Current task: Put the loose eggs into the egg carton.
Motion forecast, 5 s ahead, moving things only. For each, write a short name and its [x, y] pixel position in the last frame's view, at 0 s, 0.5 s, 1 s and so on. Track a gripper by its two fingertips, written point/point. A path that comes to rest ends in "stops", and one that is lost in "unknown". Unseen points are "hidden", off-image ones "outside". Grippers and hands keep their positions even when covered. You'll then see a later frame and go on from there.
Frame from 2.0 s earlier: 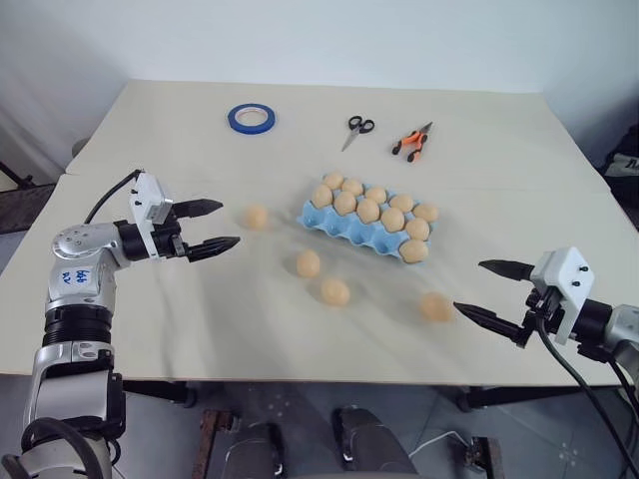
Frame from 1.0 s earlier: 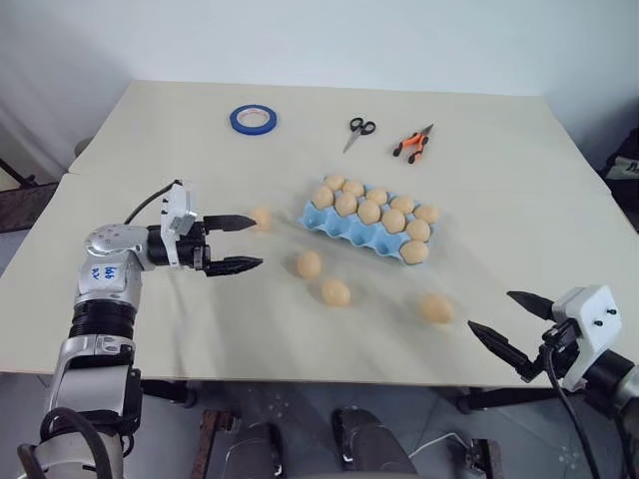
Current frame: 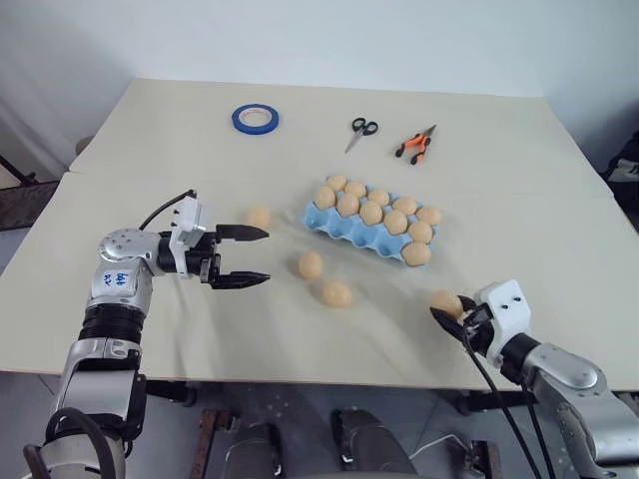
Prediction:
brown egg: [446, 305] [425, 274] [398, 235] [391, 242] [392, 242] [390, 240] [391, 241] [391, 241] hidden [389, 238] [390, 240]
brown egg: [336, 293] [336, 293] [336, 293] [336, 293] [337, 293] [336, 292] [337, 292] [336, 292] [354, 231] [365, 222] [364, 229]
left gripper: [270, 235]/[271, 276] [267, 233]/[269, 276] [264, 232]/[266, 276] [263, 231]/[265, 275] [263, 229]/[267, 271] [253, 221]/[259, 264] [250, 220]/[256, 263] [248, 223]/[255, 266] [248, 222]/[255, 265] [251, 220]/[260, 262] [235, 226]/[251, 267]
right gripper: [456, 295]/[429, 307] [436, 265]/[410, 276] [410, 227]/[385, 238] [406, 218]/[374, 242] [446, 259]/[417, 295] [435, 270]/[409, 309] [382, 274]/[360, 308] [344, 277]/[326, 305] [365, 224]/[344, 239] [374, 213]/[353, 231] [410, 236]/[389, 269]

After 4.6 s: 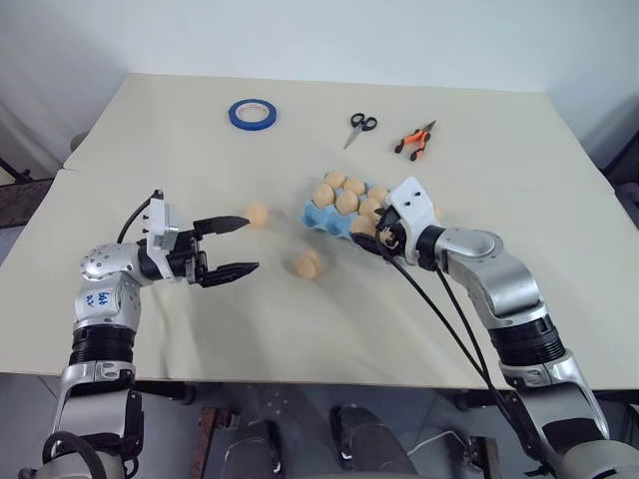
brown egg: [389, 238] [390, 240] [390, 242] [399, 245] [403, 246] [403, 246] [407, 245] [410, 245] stops
brown egg: [363, 228] [364, 229] [364, 231] [373, 234] [376, 235] [376, 235] [381, 234] [384, 235] stops
brown egg: [309, 263] [309, 264] [310, 265] [319, 264] [329, 260] [343, 252] [339, 252] [330, 230] [330, 230] [327, 242] [322, 246]
brown egg: [257, 215] [258, 216] [259, 218] [268, 218] [270, 218] [272, 218] [271, 217] [273, 218] stops
blue egg carton: [368, 219] [369, 220] [370, 222] [379, 224] [383, 225] [383, 225] [387, 224] [390, 224] stops
left gripper: [250, 221]/[260, 263] [232, 227]/[249, 267] [214, 234]/[238, 271] [258, 239]/[282, 274] [310, 244]/[332, 276] [333, 241]/[357, 272] [339, 237]/[360, 257] [340, 215]/[354, 236] [342, 200]/[361, 222] [344, 194]/[368, 221] [339, 195]/[365, 224]
right gripper: [374, 211]/[349, 234] [418, 242]/[399, 277] [462, 274]/[449, 321] [464, 269]/[448, 314] [452, 262]/[432, 305] [450, 258]/[427, 300] [451, 256]/[425, 297] [449, 252]/[423, 293] [448, 252]/[422, 292] [449, 250]/[422, 289] [448, 247]/[420, 287]

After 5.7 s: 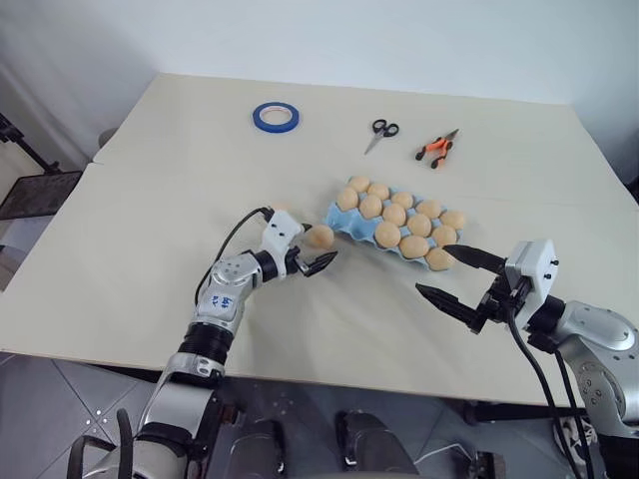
brown egg: [321, 237] [324, 245] [346, 219] [360, 218] [361, 223] stops
brown egg: [277, 216] [276, 217] [276, 217] [277, 217] [275, 217] [273, 217] [272, 217] [272, 213] [272, 209] [300, 200] [329, 206]
left gripper: [313, 226]/[337, 251] [328, 230]/[346, 251] [353, 203]/[370, 220] [366, 192]/[389, 211] [323, 200]/[349, 221] [262, 208]/[291, 230] [218, 209]/[248, 232] [240, 204]/[266, 223] [259, 202]/[281, 216] [296, 192]/[315, 207] [321, 186]/[341, 210]

